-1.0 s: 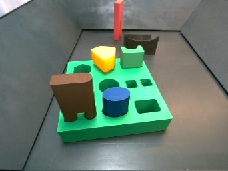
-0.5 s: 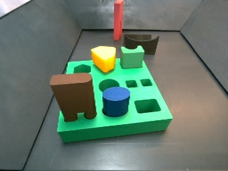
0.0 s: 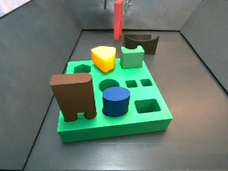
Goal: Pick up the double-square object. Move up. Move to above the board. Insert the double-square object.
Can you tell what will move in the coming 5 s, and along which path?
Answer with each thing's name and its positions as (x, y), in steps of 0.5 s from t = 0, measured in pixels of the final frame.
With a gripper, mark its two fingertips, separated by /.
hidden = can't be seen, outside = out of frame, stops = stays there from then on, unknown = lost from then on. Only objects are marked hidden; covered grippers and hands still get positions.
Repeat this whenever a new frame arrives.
red double-square peg: (118, 20) (115, 19) (114, 19) (112, 17) (111, 11) (110, 5) (106, 3) (103, 1) (102, 0) (103, 1) (105, 2)
gripper: (126, 12)/(107, 10) (121, 12)/(111, 11) (120, 12)/(111, 11) (117, 11)/(109, 10) (117, 1)/(109, 1) outside outside outside outside outside outside

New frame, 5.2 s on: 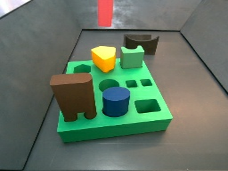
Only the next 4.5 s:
red double-square peg: (105, 3) (121, 4) (135, 6) (145, 12) (148, 21) (150, 30) (147, 40) (145, 51) (146, 53) (144, 61)
gripper: outside outside outside outside outside (157, 25)/(150, 19) (156, 42)/(150, 34) (149, 49)/(143, 40) (150, 48)/(145, 40) (148, 57)/(143, 48)

